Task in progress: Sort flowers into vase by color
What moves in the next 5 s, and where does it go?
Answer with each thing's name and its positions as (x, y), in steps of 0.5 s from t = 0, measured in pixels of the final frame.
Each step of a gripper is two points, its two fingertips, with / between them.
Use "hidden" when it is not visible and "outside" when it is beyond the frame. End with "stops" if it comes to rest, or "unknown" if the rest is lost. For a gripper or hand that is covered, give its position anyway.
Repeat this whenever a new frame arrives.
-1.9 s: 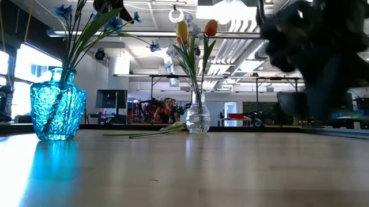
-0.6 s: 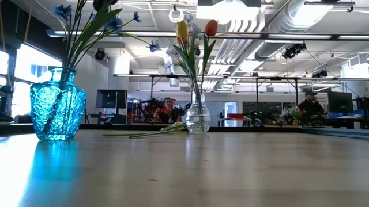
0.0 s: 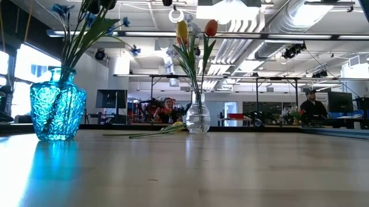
yellow tulip: (156, 131) (156, 131) (156, 131) (156, 131) (156, 131) (156, 130) (156, 130) (156, 130) (155, 106) (150, 70) (143, 19)
dark purple tulip: (89, 32) (88, 40) (88, 43) (88, 46) (88, 48) stops
robot's left gripper: outside outside outside outside (110, 56)/(111, 55) (131, 97)/(134, 97) (159, 108)/(161, 107) (165, 125)/(168, 126) (163, 118)/(163, 118) (144, 66)/(144, 66) outside
robot's right gripper: outside outside outside/(130, 7) outside outside outside/(239, 10) outside/(243, 3) outside/(242, 1) outside outside outside

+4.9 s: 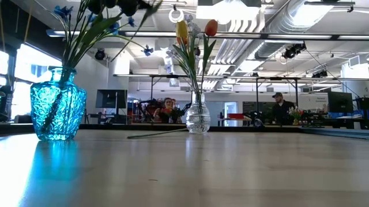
yellow tulip: (144, 20) (140, 14) (150, 20) (156, 23) hidden hidden (222, 32) (216, 42) (209, 53) (209, 59) (209, 59)
robot's left gripper: (151, 6)/(151, 6) outside outside outside outside outside (144, 1)/(146, 1) (145, 1)/(146, 1) (145, 1)/(146, 1) (144, 2)/(145, 1) (132, 29)/(135, 29)
robot's right gripper: outside outside outside outside outside outside outside outside (203, 4)/(205, 11) outside/(207, 15) outside

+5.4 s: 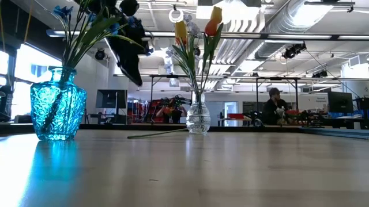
blue flower with long stem: (166, 132) (166, 132) (166, 132) (164, 133) (140, 131) (123, 79) hidden hidden hidden hidden (67, 27)
robot's left gripper: (138, 82)/(138, 81) (156, 111)/(157, 111) (169, 116)/(170, 116) (167, 129)/(168, 130) (146, 126)/(146, 126) (129, 75)/(129, 75) outside outside outside outside outside

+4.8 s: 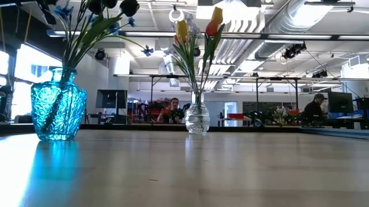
blue flower with long stem: (67, 20) (67, 37) (66, 33) (65, 37) (64, 47) (64, 51) (64, 51) (64, 52) (64, 56) (63, 59) (63, 59)
robot's left gripper: outside (105, 6)/(105, 6) outside outside (92, 1)/(92, 1) (95, 11)/(95, 11) (95, 11)/(95, 11) (93, 10)/(93, 10) (94, 17)/(94, 16) (95, 19)/(88, 11) (85, 34)/(76, 26)

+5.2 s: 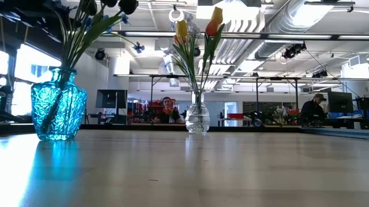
robot's left gripper: (83, 28)/(74, 20) (78, 15)/(74, 7) outside outside outside (90, 11)/(90, 11) (83, 5)/(83, 5) (82, 3)/(82, 3) (81, 3)/(81, 3) (81, 10)/(81, 10) (82, 13)/(82, 13)
robot's right gripper: outside outside outside outside outside outside outside (299, 6)/(299, 6) (303, 25)/(303, 25) (297, 46)/(297, 46) (296, 46)/(296, 46)

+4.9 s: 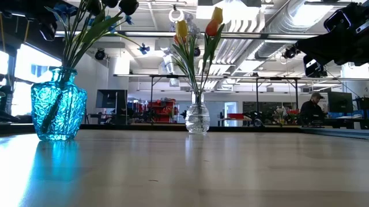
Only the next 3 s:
robot's left gripper: (81, 14)/(81, 14) (79, 23)/(79, 23) (95, 59)/(95, 59) (99, 56)/(99, 56) (99, 56)/(99, 56) (95, 52)/(95, 52) (95, 52)/(95, 52)

